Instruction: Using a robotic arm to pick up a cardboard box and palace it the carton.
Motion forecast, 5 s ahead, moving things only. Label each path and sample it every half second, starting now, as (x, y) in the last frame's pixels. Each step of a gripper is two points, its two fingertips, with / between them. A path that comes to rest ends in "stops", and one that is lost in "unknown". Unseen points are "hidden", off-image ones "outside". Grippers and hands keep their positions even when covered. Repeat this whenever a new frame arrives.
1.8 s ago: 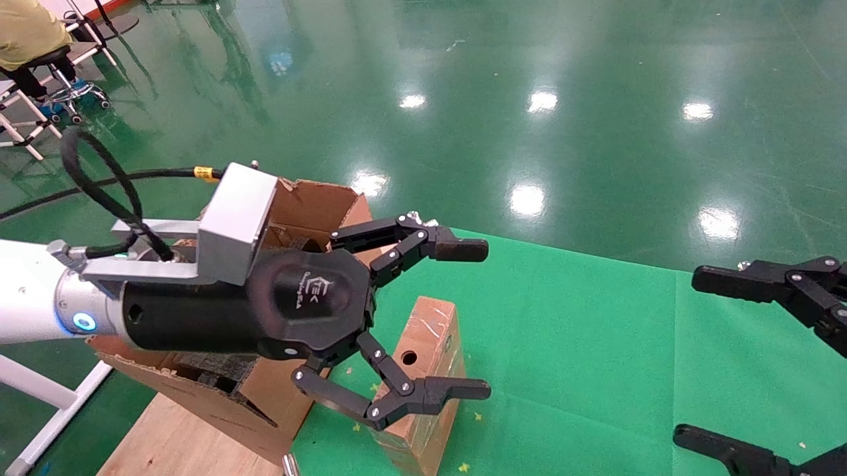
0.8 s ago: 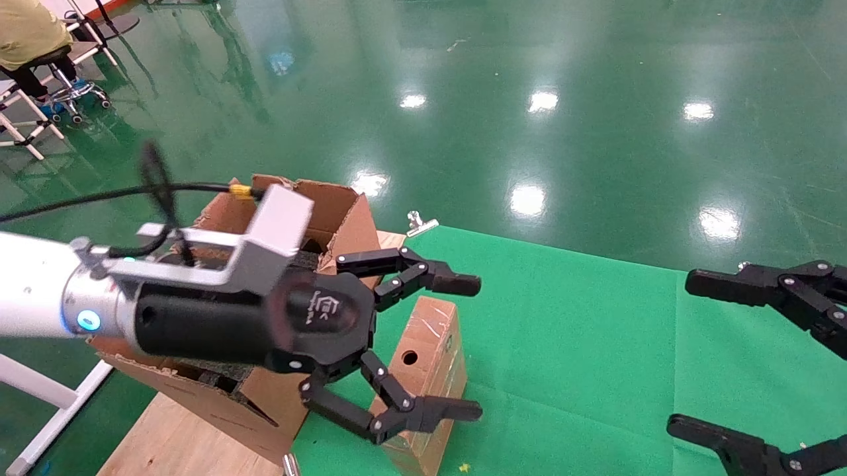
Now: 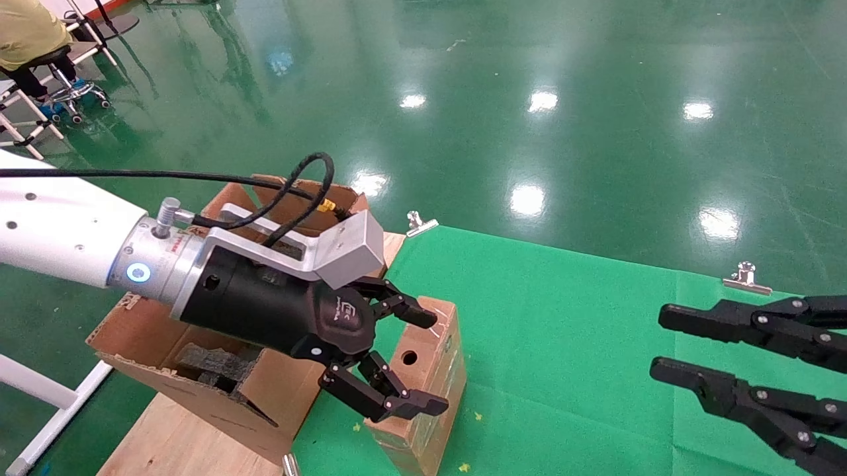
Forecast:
small taped cardboard box: (418, 385) (418, 385) (418, 385) (418, 385) (418, 385) (418, 387) (418, 392) (420, 366) (361, 221) (242, 161) (186, 198)
robot's left gripper: (443, 397)/(437, 326) (444, 377)/(425, 321) (429, 393)/(404, 343) (443, 390)/(412, 344) (447, 392)/(415, 348) (447, 392)/(417, 351) (444, 387)/(424, 359) (439, 359)/(429, 347) (374, 187)/(365, 181) (233, 128)/(222, 123) (179, 189)/(169, 184)
robot's right gripper: (785, 420)/(790, 356) (780, 393)/(782, 377) (780, 389)/(781, 381) (780, 389)/(781, 381) (780, 388)/(781, 381) (781, 400)/(784, 370) (792, 434)/(798, 346) (816, 473)/(822, 329) outside/(830, 324) stops

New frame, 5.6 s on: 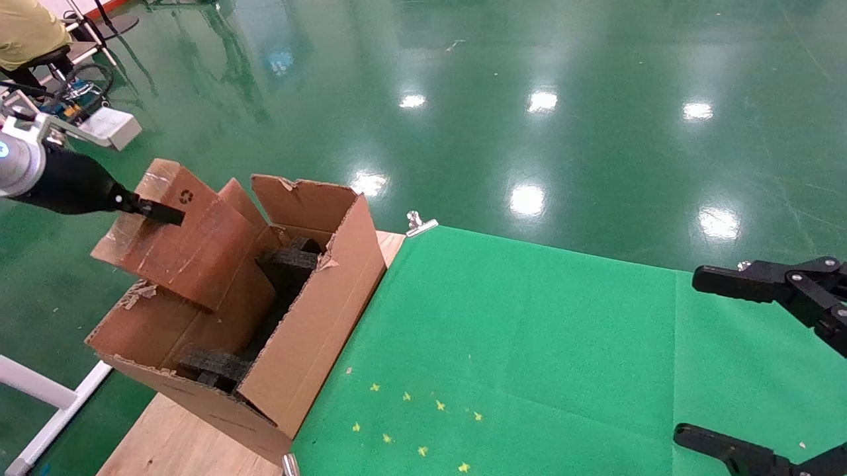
small taped cardboard box: (179, 235) (189, 275) (195, 291) (205, 301) (214, 308) (221, 314) (222, 315) (230, 316) (255, 340) stops
robot's left gripper: (179, 217)/(171, 213) (186, 248)/(179, 245) (192, 267)/(185, 264) (205, 284)/(198, 281) (223, 297)/(217, 294) (231, 308)/(225, 305) (230, 306)/(222, 303) (226, 293)/(209, 286) (246, 233)/(212, 223) (313, 158)/(278, 155) (352, 160)/(321, 158)

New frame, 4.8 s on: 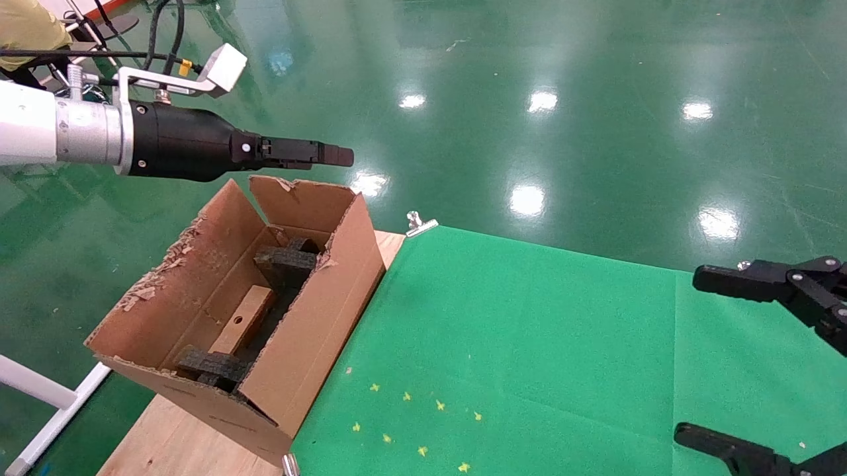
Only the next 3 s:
robot's left gripper: (342, 156)/(310, 155) (377, 174)/(348, 166) (426, 211)/(402, 184) (460, 258)/(444, 206) (479, 330)/(474, 239) (483, 389)/(484, 267) (482, 382)/(483, 264)

